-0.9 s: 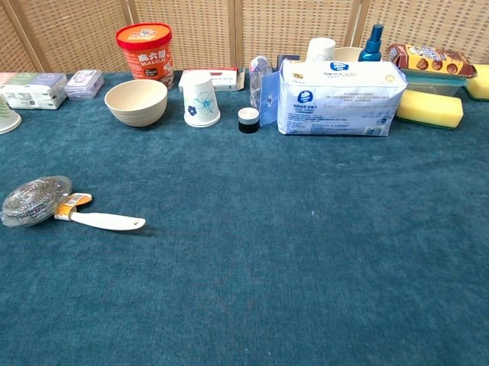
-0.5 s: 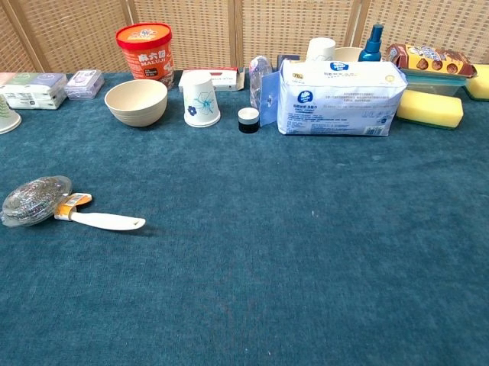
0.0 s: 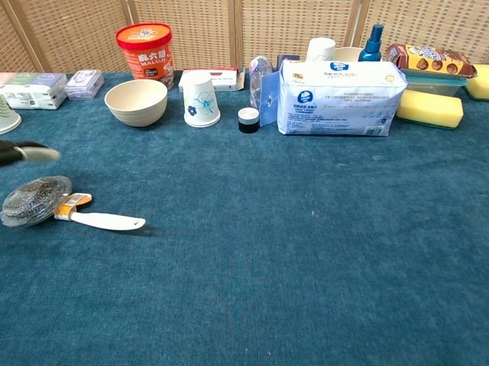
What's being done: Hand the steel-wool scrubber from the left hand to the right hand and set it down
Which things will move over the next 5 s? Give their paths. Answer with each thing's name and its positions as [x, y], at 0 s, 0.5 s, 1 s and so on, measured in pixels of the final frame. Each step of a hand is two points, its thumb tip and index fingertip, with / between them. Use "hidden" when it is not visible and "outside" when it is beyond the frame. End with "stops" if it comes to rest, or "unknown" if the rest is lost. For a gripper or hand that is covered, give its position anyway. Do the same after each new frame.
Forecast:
steel-wool scrubber with white handle: [63, 207] [63, 207] [64, 206] [64, 182] [122, 154] [220, 150] [304, 166] [325, 156] [339, 146] [354, 146] [361, 144]
left robot hand: [0, 233]/[60, 156] [20, 237]/[81, 161] [28, 234]/[65, 185] [28, 212]/[61, 166] [83, 185]/[114, 137] [178, 181]/[204, 137] [264, 198]/[283, 149] [286, 189]/[302, 136] [298, 180]/[312, 127] [313, 181]/[324, 126] [321, 179]/[332, 122]
right robot hand: outside outside outside outside outside outside [476, 173]/[432, 73] [443, 184]/[399, 83] [422, 186]/[381, 92] [396, 185]/[359, 96] [382, 162]/[364, 125]

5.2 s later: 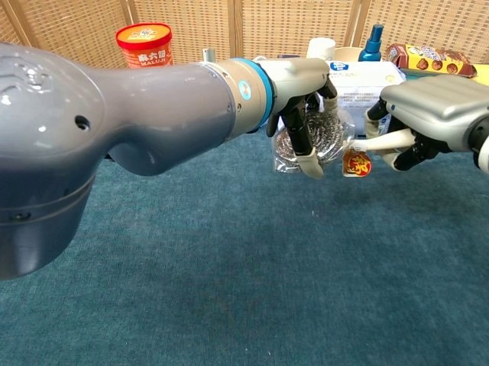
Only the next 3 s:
steel-wool scrubber with white handle: [361, 141] [361, 139] [360, 129] [369, 117] [394, 112] [411, 102] [425, 88]
left robot hand: [322, 176]/[332, 118] [323, 172]/[333, 113] [319, 168]/[338, 96] [312, 143]/[339, 62] [221, 104]/[260, 14] [46, 95]/[99, 0] outside
right robot hand: [381, 151]/[372, 142] [381, 152]/[377, 155] [386, 147]/[383, 158] [395, 139]/[396, 159] [418, 132]/[419, 155] [436, 124]/[436, 146] [450, 110]/[449, 132]

